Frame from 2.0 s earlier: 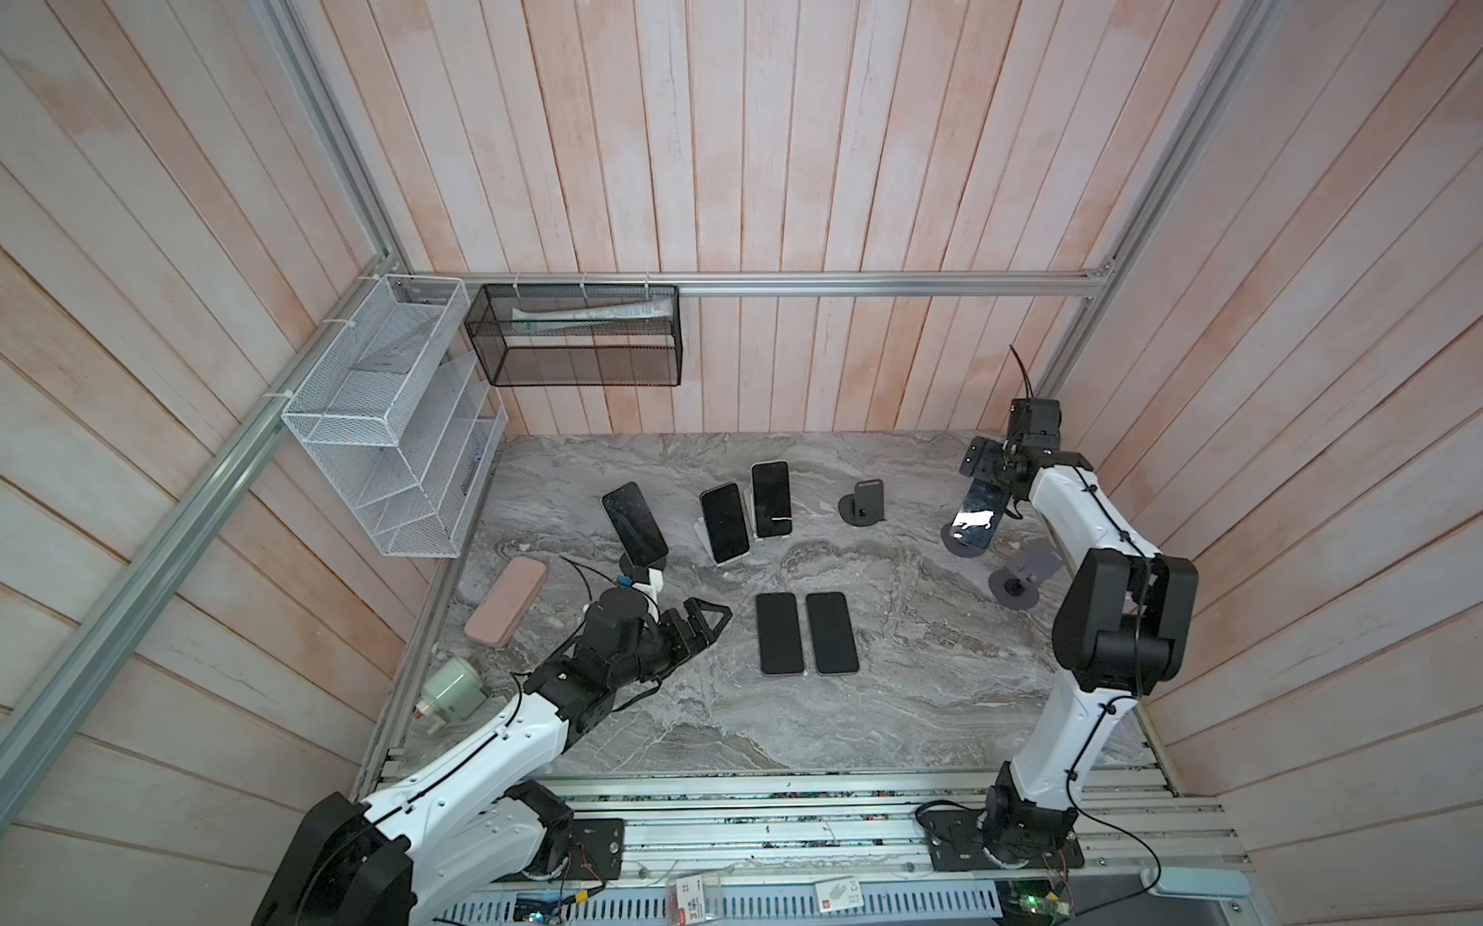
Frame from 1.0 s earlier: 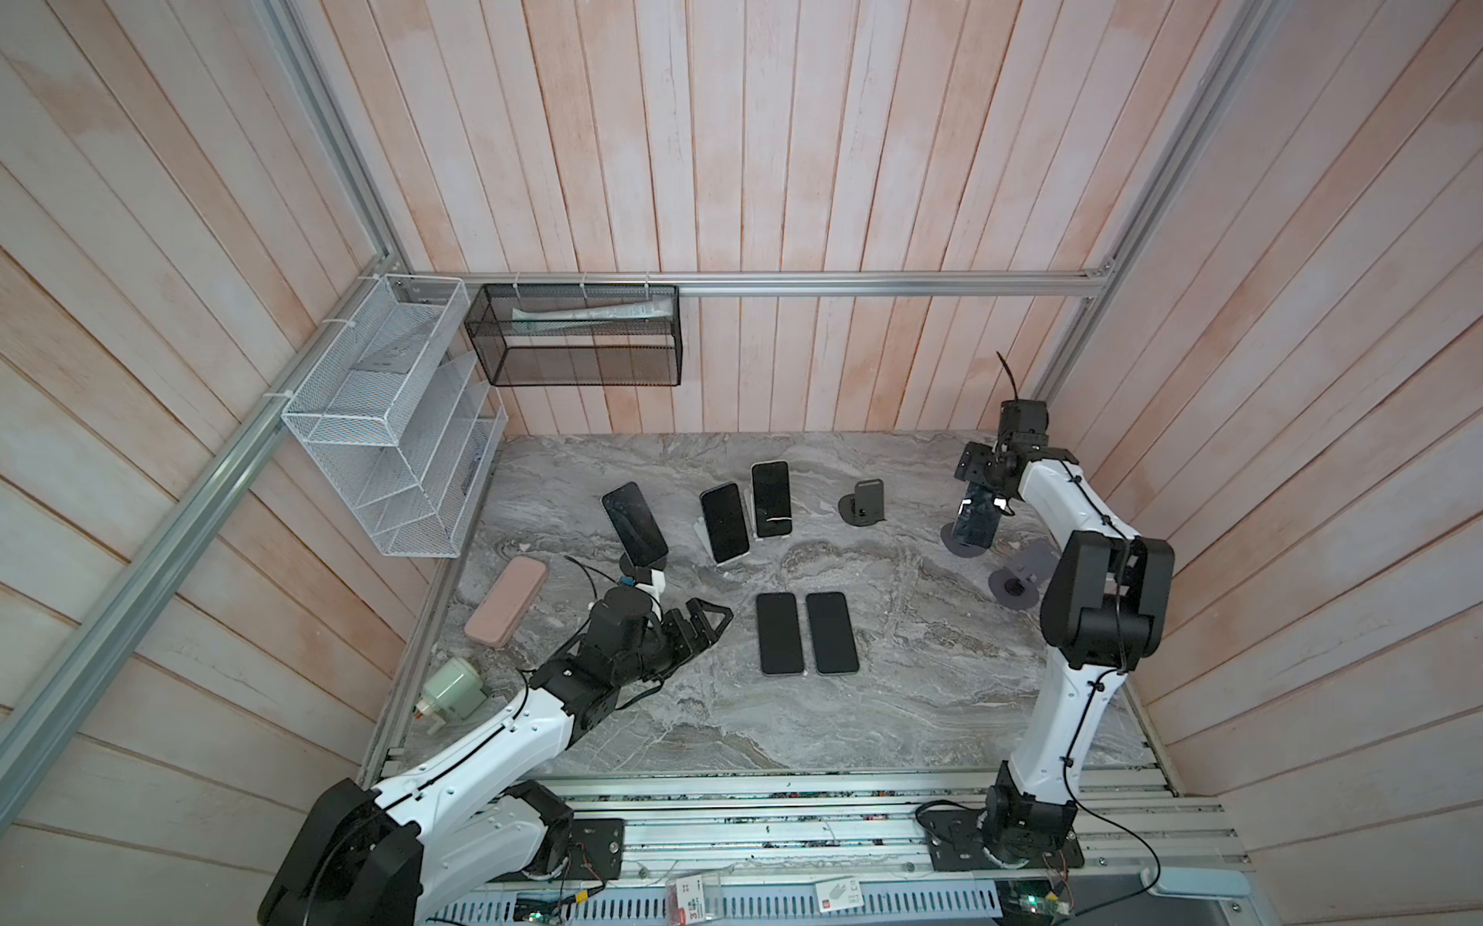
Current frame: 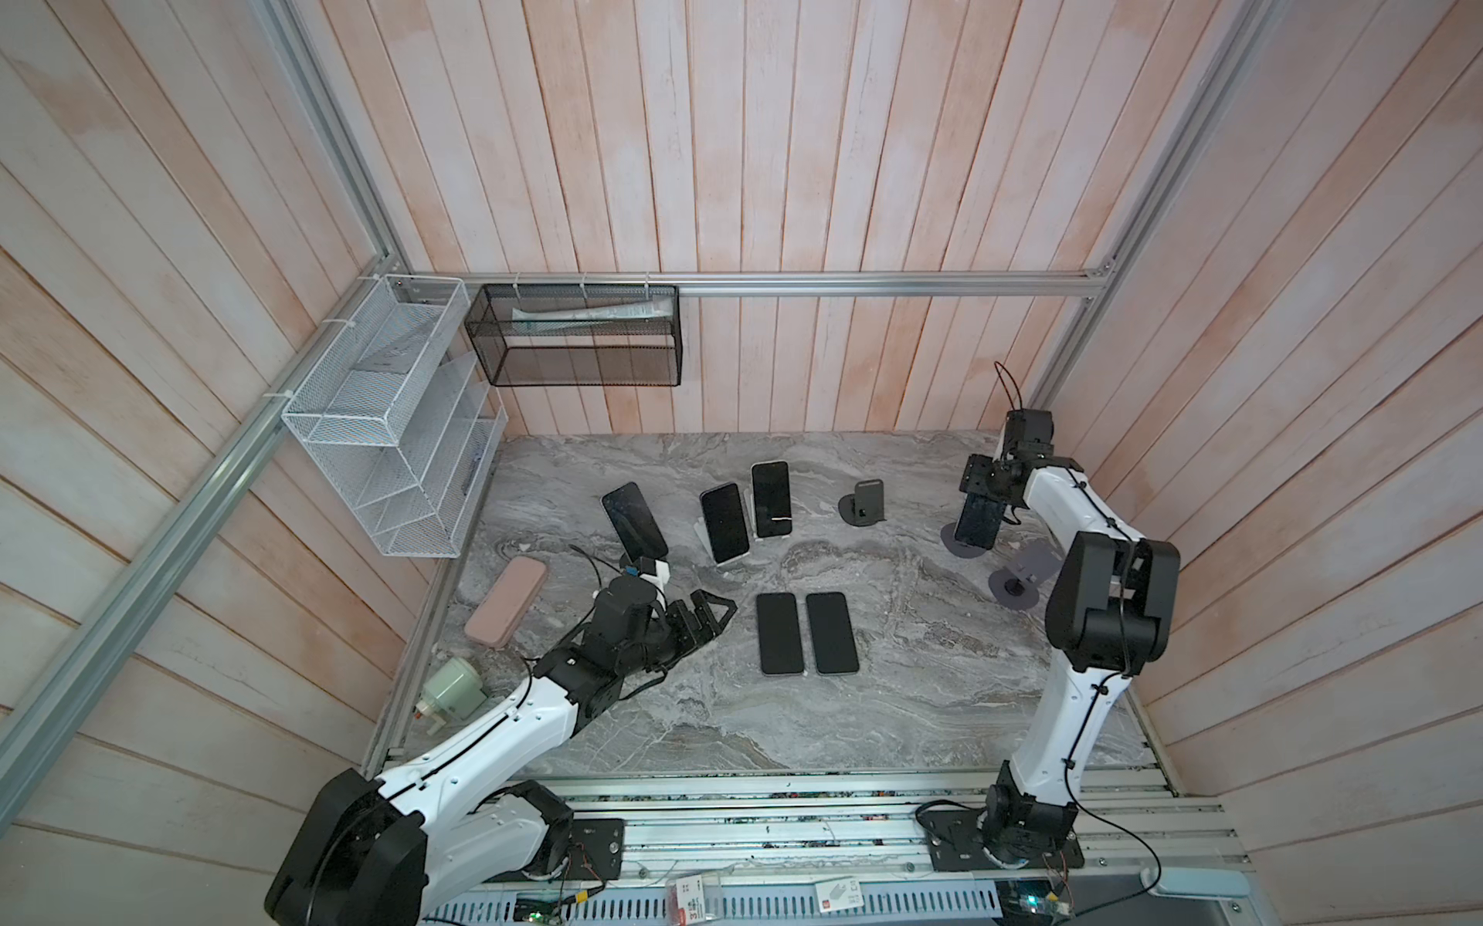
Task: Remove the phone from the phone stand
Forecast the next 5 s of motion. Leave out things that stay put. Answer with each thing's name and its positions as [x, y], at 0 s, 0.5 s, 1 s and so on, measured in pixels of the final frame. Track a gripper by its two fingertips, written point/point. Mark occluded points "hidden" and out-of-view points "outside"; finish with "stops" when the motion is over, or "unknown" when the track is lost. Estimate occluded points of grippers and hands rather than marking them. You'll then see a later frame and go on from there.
dark blue-edged phone: [982, 516] [983, 513] [953, 527] [902, 576] [898, 609] [893, 623] [890, 632] [886, 630] stops
robot's left gripper: [700, 632]/[735, 607] [699, 630]/[735, 605] [682, 617]/[719, 593] [617, 618]/[651, 589] [686, 632]/[718, 608] [720, 626]/[753, 609] stops
robot's right gripper: [968, 478]/[1006, 489] [974, 472]/[1013, 482] [937, 468]/[980, 475] [882, 554]/[925, 553] [873, 580]/[914, 581] [866, 591]/[906, 591] stops

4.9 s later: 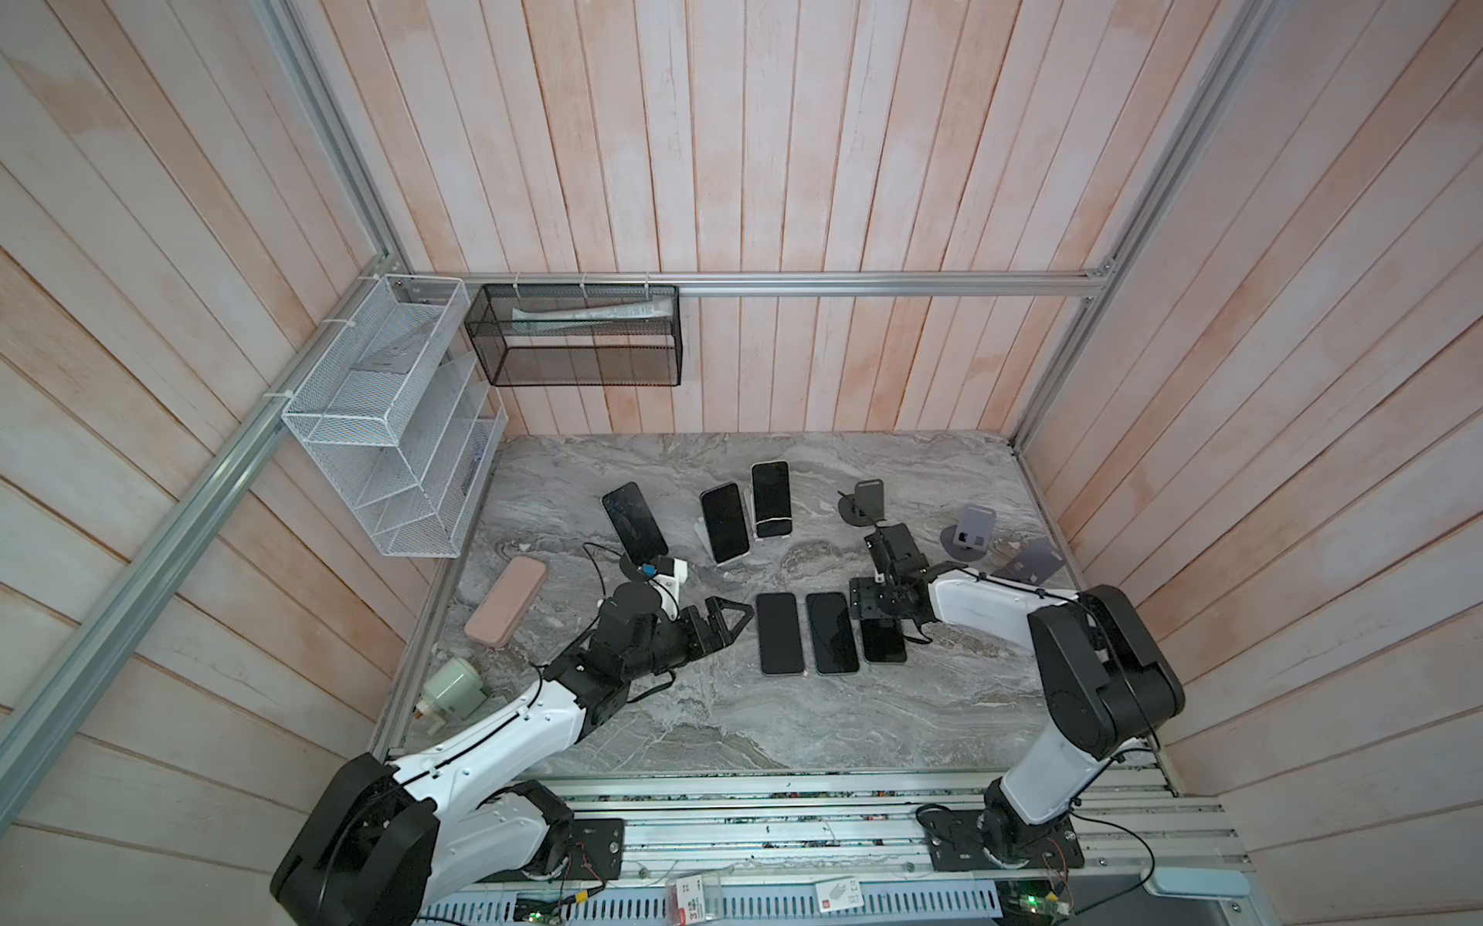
purple round-base phone stand: [969, 532] [969, 532] [969, 532] [967, 532] [954, 526] [925, 510] [918, 509] hidden hidden hidden [918, 509]
robot's left gripper: [717, 629]/[752, 611] [698, 626]/[736, 608] [643, 616]/[683, 593] [642, 620]/[685, 596] [644, 615]/[686, 590] [644, 613]/[687, 587] [606, 585]/[655, 555] [595, 577]/[645, 542] [619, 643]/[659, 608] stops
robot's right gripper: [856, 601]/[898, 600] [882, 530]/[936, 534] [959, 480]/[1014, 495] [956, 503]/[1000, 515] [952, 505]/[981, 514] [910, 479]/[939, 483] [904, 481]/[944, 487] [858, 460]/[901, 461] [775, 458]/[822, 453] [750, 459]/[797, 452] [742, 456]/[787, 451]

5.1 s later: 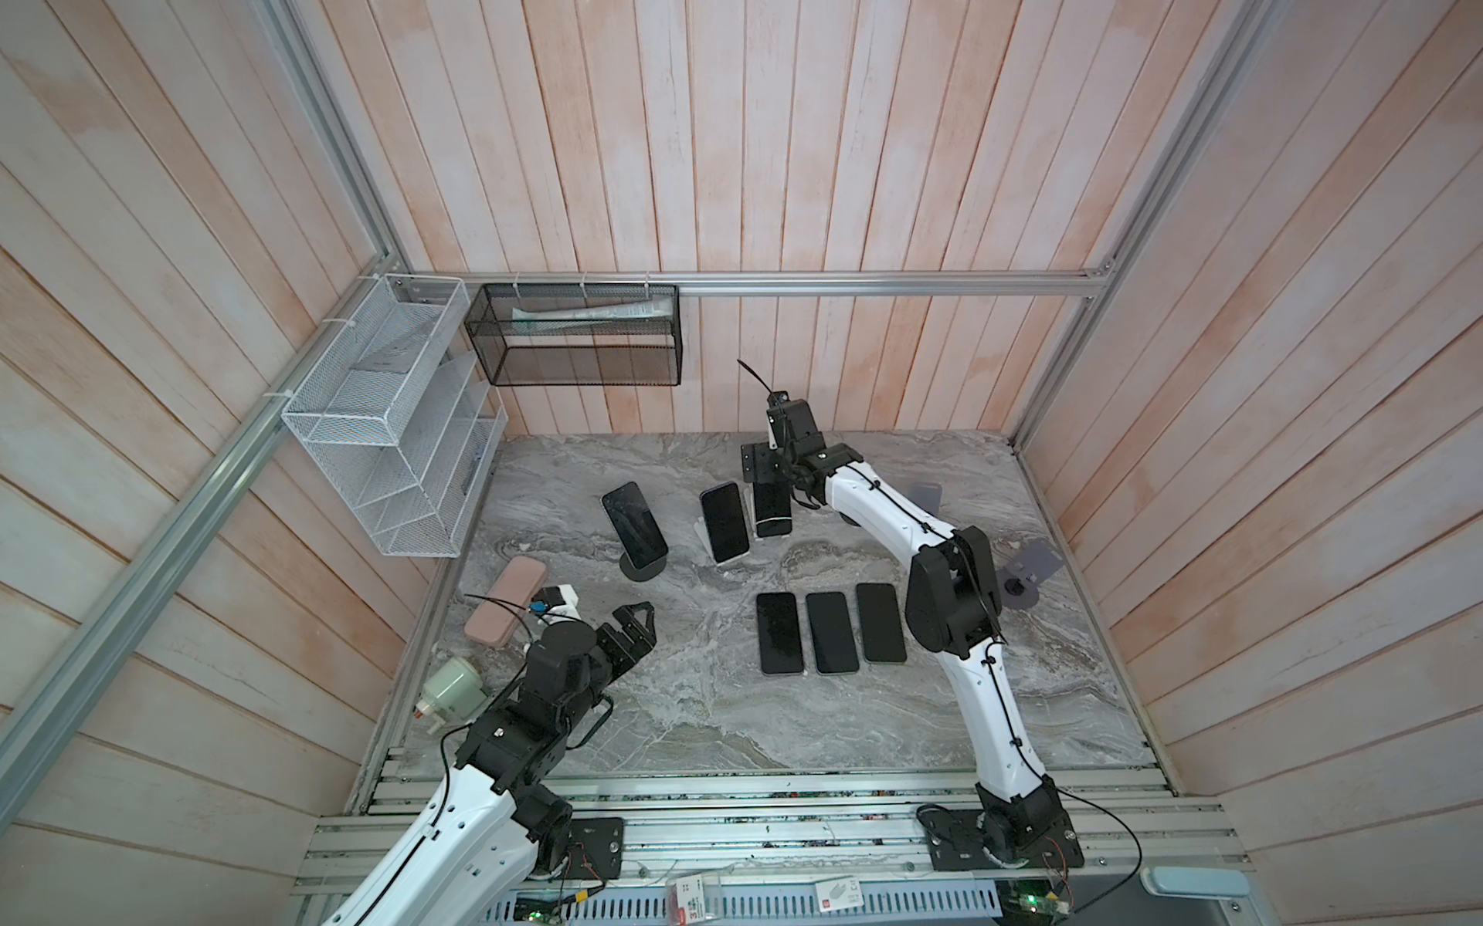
black phone: [772, 498] [772, 498] [773, 498] [795, 504] [843, 535] [930, 577] [949, 601] [945, 619] [941, 624] stops
robot's left gripper: [610, 639]/[650, 607] [609, 639]/[650, 607] [608, 639]/[649, 607] [610, 638]/[653, 608] [615, 630]/[659, 602] [658, 610]/[699, 587] [672, 601]/[711, 579] stops
robot's right gripper: [743, 459]/[787, 453] [741, 473]/[784, 468] [747, 475]/[782, 471] [759, 467]/[797, 463] [821, 503]/[863, 497] [916, 543]/[962, 544] [925, 567]/[969, 566] [916, 584]/[958, 583] [908, 594]/[949, 594] stops

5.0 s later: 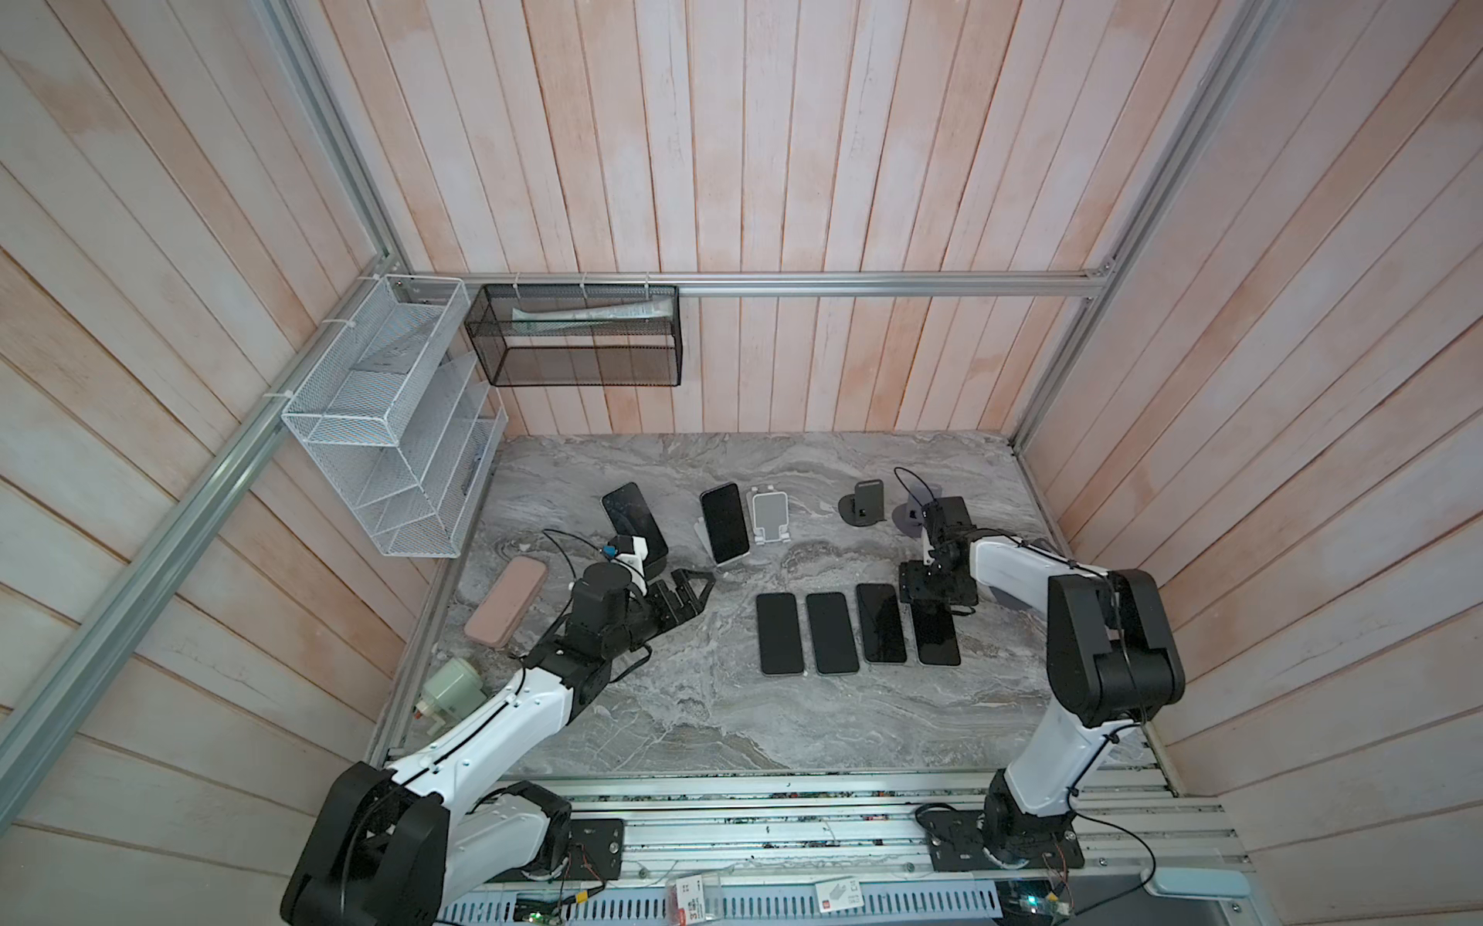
robot's left gripper: [676, 598]/[713, 578] [659, 592]/[699, 571] [635, 624]/[674, 594] [620, 665]/[655, 627] [632, 656]/[670, 618] [636, 645]/[673, 608] [622, 647]/[664, 613] [616, 642]/[659, 609] stops
robot's right gripper: [905, 594]/[948, 596] [911, 552]/[957, 558] [883, 523]/[931, 532] [875, 546]/[918, 554] [865, 558]/[905, 562] [788, 522]/[838, 515] [723, 488]/[772, 475] [690, 488]/[737, 473] [691, 495]/[736, 479] stops

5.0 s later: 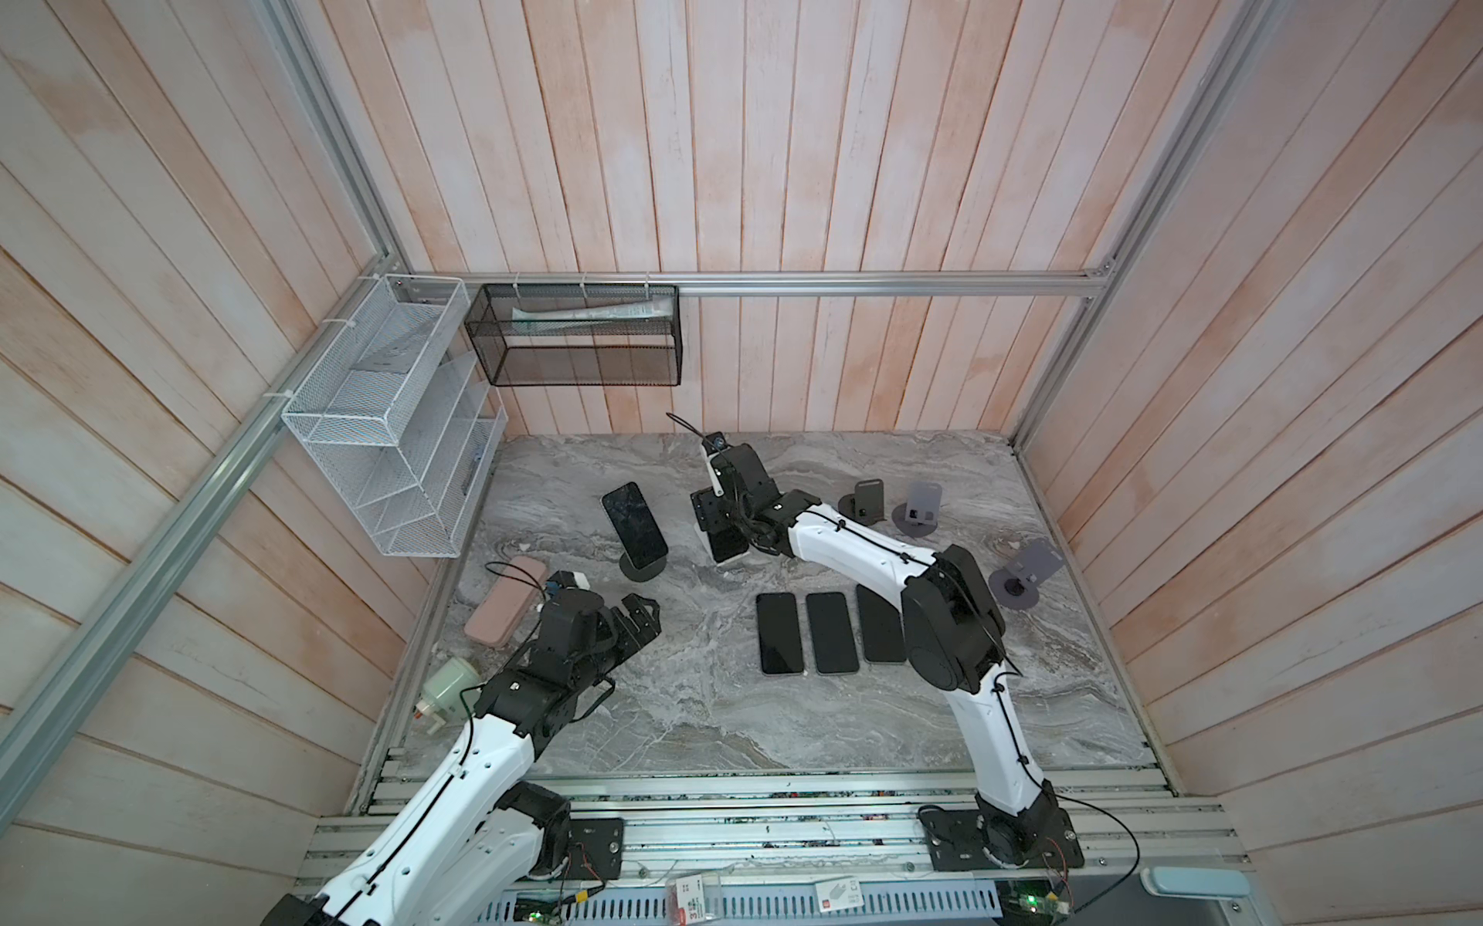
black phone: [723, 523] [714, 509] [717, 539] [723, 582] [723, 609] [724, 622] [727, 645] stops
robot's left gripper: [613, 639]/[657, 606] [612, 637]/[655, 604] [606, 639]/[649, 606] [594, 628]/[637, 597] [592, 637]/[634, 605] [591, 639]/[633, 607] [590, 642]/[632, 608] [592, 632]/[636, 598] [595, 636]/[639, 602] [599, 627]/[644, 592] [581, 578]/[629, 539]
robot's right gripper: [693, 501]/[728, 487] [687, 488]/[725, 473] [692, 517]/[733, 501] [699, 562]/[740, 548] [697, 585]/[739, 574] [696, 595]/[737, 585] [694, 608]/[734, 600] [695, 607]/[734, 601] [694, 599]/[736, 597] [696, 602]/[744, 596] [717, 575]/[759, 562]

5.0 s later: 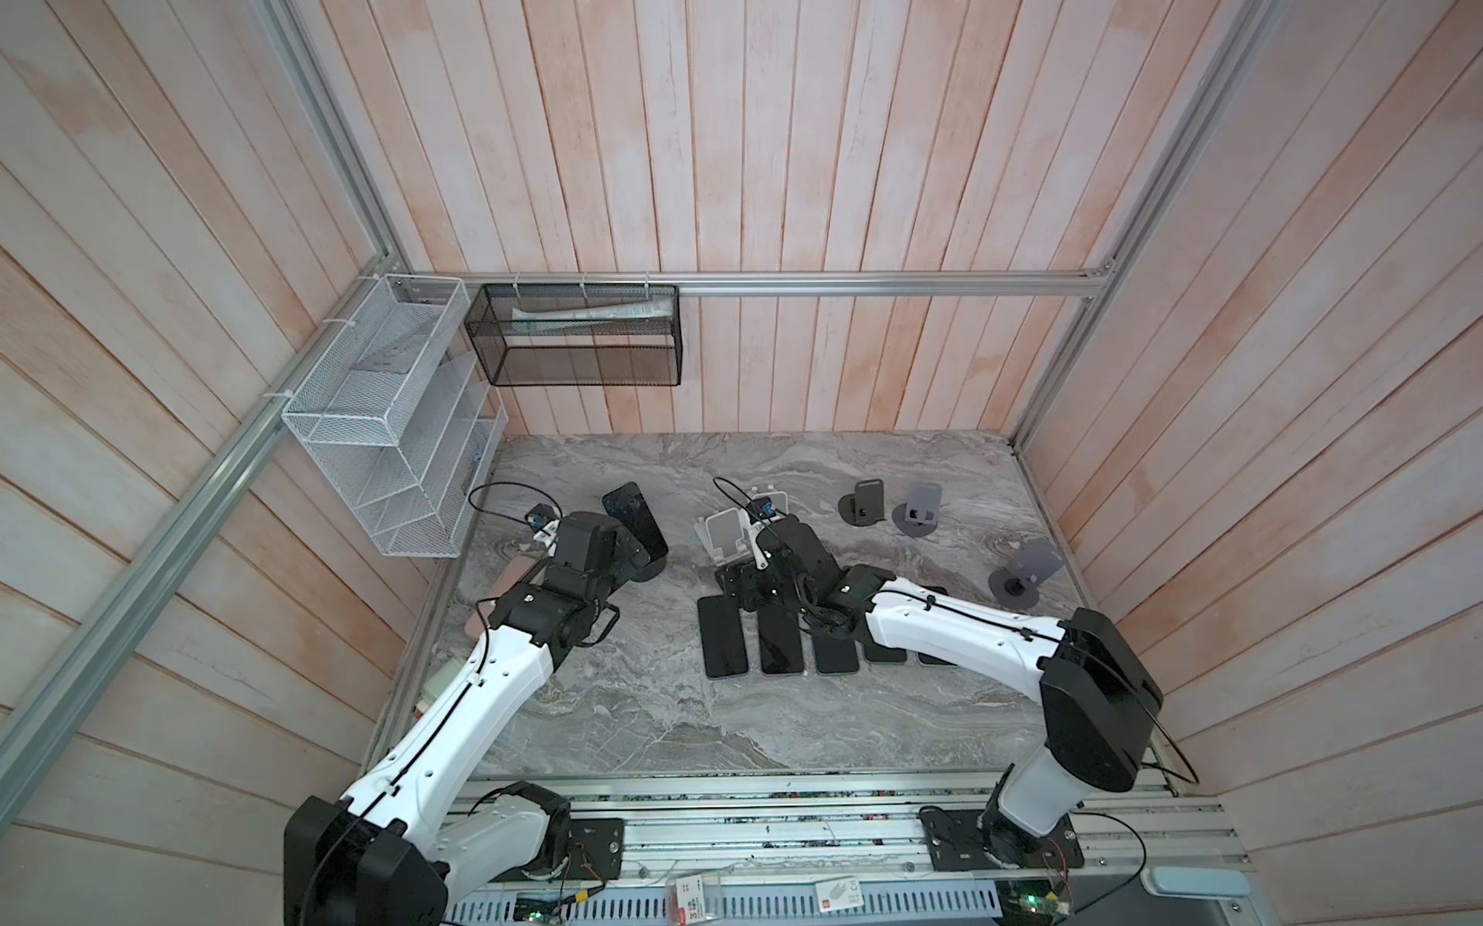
robot's left gripper: [581, 578]/[629, 539] [556, 608]/[601, 563] [556, 623]/[600, 579] [558, 629]/[602, 585] [555, 631]/[600, 587] [557, 626]/[606, 586] [591, 527]/[652, 515] [617, 489]/[673, 497] stops
robot's right gripper: [717, 575]/[759, 562] [687, 552]/[688, 552] [672, 549]/[673, 549] [667, 554]/[667, 554] [658, 564]/[659, 564] [671, 577]/[671, 577] [726, 595]/[762, 576] [755, 607]/[794, 581] [783, 600]/[827, 584] stops

